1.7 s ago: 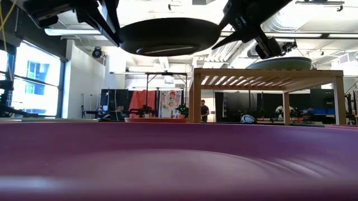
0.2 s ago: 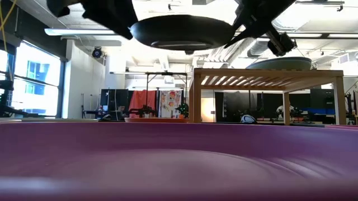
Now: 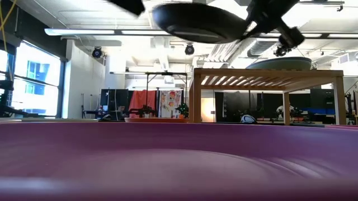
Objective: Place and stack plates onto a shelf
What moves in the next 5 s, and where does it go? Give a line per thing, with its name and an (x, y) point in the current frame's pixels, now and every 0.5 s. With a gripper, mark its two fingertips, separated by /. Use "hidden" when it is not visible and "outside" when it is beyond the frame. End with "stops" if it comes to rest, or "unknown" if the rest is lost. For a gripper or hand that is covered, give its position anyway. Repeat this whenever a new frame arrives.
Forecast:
black plate: (200, 23) (233, 21) (261, 34) (274, 47) (276, 56) (277, 58) (278, 57) (279, 54) (282, 55) (279, 56) (277, 59)
robot's left gripper: (145, 11)/(141, 15) outside outside outside (148, 6)/(148, 9) stops
robot's right gripper: (235, 42)/(235, 42) (262, 31)/(262, 31) (290, 42)/(290, 42) (303, 50)/(303, 50) (303, 56)/(303, 56) (302, 56)/(304, 57) (296, 54)/(301, 56) (297, 48)/(302, 51) (303, 51)/(309, 53) (297, 48)/(302, 51) (297, 47)/(302, 50)

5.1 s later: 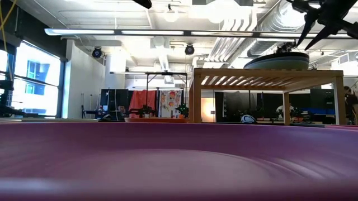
robot's left gripper: (151, 5)/(150, 7) (150, 12)/(149, 12) (133, 30)/(133, 29) (128, 32)/(129, 30) (125, 38)/(125, 35) stops
robot's right gripper: (297, 46)/(303, 49) (274, 20)/(277, 25) (249, 15)/(253, 21) (262, 21)/(271, 28) (307, 30)/(324, 40) outside (343, 6)/outside outside outside outside outside

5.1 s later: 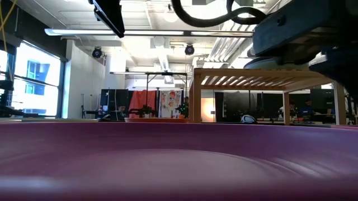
pink plate: (350, 129) (342, 99) (335, 69) (295, 48) (255, 28) (233, 20) (236, 17) (245, 27) (255, 41) (263, 52) (266, 55)
robot's left gripper: (123, 37)/(123, 34) (123, 37)/(123, 34) (123, 37)/(123, 34) (123, 37)/(123, 34) (123, 37)/(123, 34) (123, 38)/(123, 35) (126, 45)/(127, 43) (126, 51)/(128, 50) (125, 54)/(128, 53) stops
robot's right gripper: outside outside (335, 44)/(335, 44) outside outside outside outside (227, 10)/(227, 10) (243, 35)/(243, 35) (252, 47)/(252, 47) (255, 49)/(255, 49)

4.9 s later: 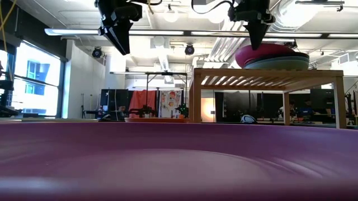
pink plate: (266, 56) (268, 52) (270, 49) (274, 46) (295, 45) (281, 51) (276, 54) (277, 55) stops
robot's left gripper: (125, 55)/(128, 54) (125, 55)/(128, 54) (125, 55)/(128, 54) (125, 55)/(128, 54) (125, 55)/(128, 54) (125, 55)/(128, 54) (125, 55)/(128, 54) (125, 55)/(128, 54) (125, 55)/(128, 53) (127, 59)/(128, 56) (117, 67)/(117, 64)
robot's right gripper: (255, 50)/(255, 50) (260, 39)/(260, 39) (260, 39)/(260, 39) (262, 36)/(262, 36) (283, 33)/(283, 33) (277, 44)/(277, 44) (274, 49)/(274, 49) (275, 50)/(275, 50) (275, 50)/(275, 50) (267, 38)/(269, 39) (256, 7)/(259, 10)

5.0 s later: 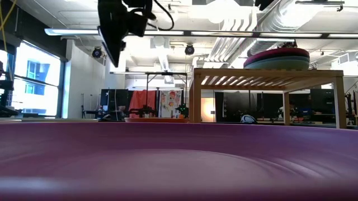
beige plate: (57, 122) (57, 122) (57, 122) (57, 122) (57, 122) (57, 122) (46, 118) (68, 112) (97, 89) (126, 66) (154, 44)
robot's left gripper: (117, 67)/(117, 64) (110, 65)/(114, 62) (101, 58)/(108, 56) (86, 89)/(92, 90) (80, 110)/(85, 115) (77, 124)/(81, 131) (79, 128)/(79, 128) (77, 113)/(77, 113) (102, 57)/(102, 57) (111, 45)/(111, 45) (130, 44)/(130, 45)
robot's right gripper: (256, 7)/(259, 10) (255, 6)/(260, 10) (255, 6)/(260, 10) outside/(260, 3) outside outside outside outside outside outside outside/(215, 3)

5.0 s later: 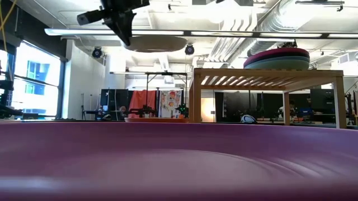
beige plate: (154, 44) (169, 37) (178, 31) (183, 27) (185, 28) (189, 36) (204, 48) (213, 57) (216, 67) stops
robot's left gripper: (130, 44)/(130, 45) (141, 41)/(140, 41) (148, 37)/(147, 37) (153, 34)/(153, 34) (154, 35)/(153, 35) (154, 33)/(151, 36) (150, 33)/(148, 36) stops
robot's right gripper: outside/(215, 3) (205, 24)/(211, 28) (203, 28)/(209, 33) (208, 31)/(210, 32) (209, 32)/(209, 32) (213, 35)/(213, 35) (223, 45)/(223, 45) (227, 56)/(227, 56) (228, 68)/(228, 68) (228, 72)/(228, 72) (229, 73)/(230, 74)

